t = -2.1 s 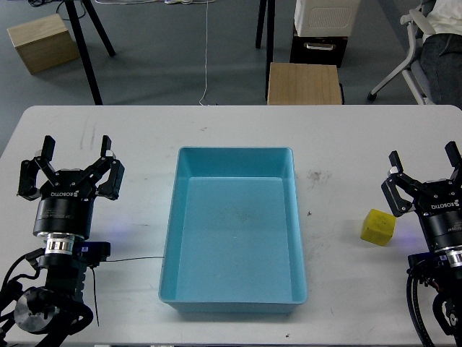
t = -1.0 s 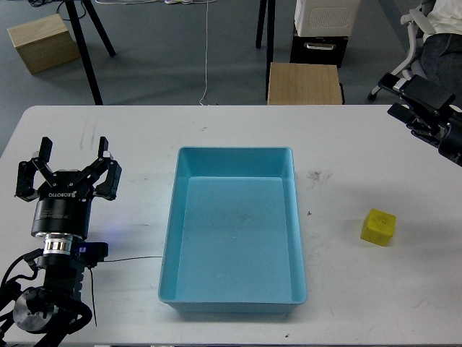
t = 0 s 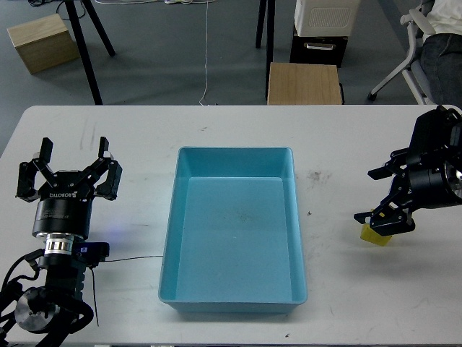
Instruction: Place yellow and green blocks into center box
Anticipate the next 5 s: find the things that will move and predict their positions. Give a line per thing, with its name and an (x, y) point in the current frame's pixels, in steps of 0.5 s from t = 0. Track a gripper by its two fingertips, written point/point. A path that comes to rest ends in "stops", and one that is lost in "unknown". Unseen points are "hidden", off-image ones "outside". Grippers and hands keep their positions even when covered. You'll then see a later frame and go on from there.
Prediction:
yellow block: (378, 227) (378, 227) (378, 227) (355, 199) (323, 161) (283, 149) (241, 210) (227, 231) stops
robot's left gripper: (54, 140)/(106, 140) (55, 141)/(106, 141) (55, 142)/(106, 142) (55, 144)/(106, 144) (54, 144)/(105, 144) (52, 142)/(104, 142) (52, 142)/(103, 142) (43, 133)/(96, 134) outside/(31, 83) outside (52, 138)/(18, 116)
robot's right gripper: (354, 214)/(368, 174) (368, 224)/(383, 189) (363, 242)/(378, 210) (361, 242)/(368, 227) (350, 190)/(351, 188) (269, 155)/(270, 152) (224, 226)/(224, 207) (239, 222)/(243, 182) (207, 91)/(232, 60) (178, 14)/(200, 17) (352, 48)/(345, 70)

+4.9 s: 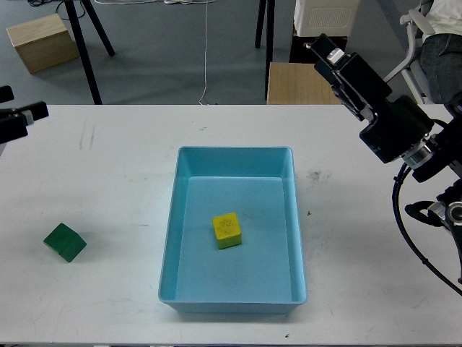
green block: (66, 242) (66, 242) (66, 242) (66, 242) (66, 242) (65, 241) (64, 169) (139, 100) (232, 185) (237, 217) (229, 215)
robot's left gripper: (38, 102)/(4, 88) (64, 222)/(38, 188) (72, 234)/(45, 207) (83, 239)/(57, 214) (78, 241)/(55, 220) (74, 236)/(61, 225) (75, 187)/(68, 180) (152, 97)/(147, 88) (246, 191)/(244, 180) (241, 225)/(238, 210) (233, 225)/(226, 200)
robot's right gripper: (321, 41)/(322, 61) outside/(443, 104) outside/(461, 132) outside outside outside outside outside outside stops

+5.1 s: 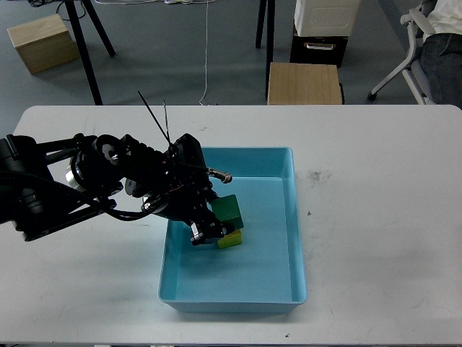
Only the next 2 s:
green block: (227, 214) (226, 212) (225, 210) (223, 205) (213, 189)
robot's left gripper: (232, 226)/(224, 198) (229, 216)/(225, 203) (229, 225)/(220, 192) (229, 200)/(214, 163) (257, 119)/(234, 102)

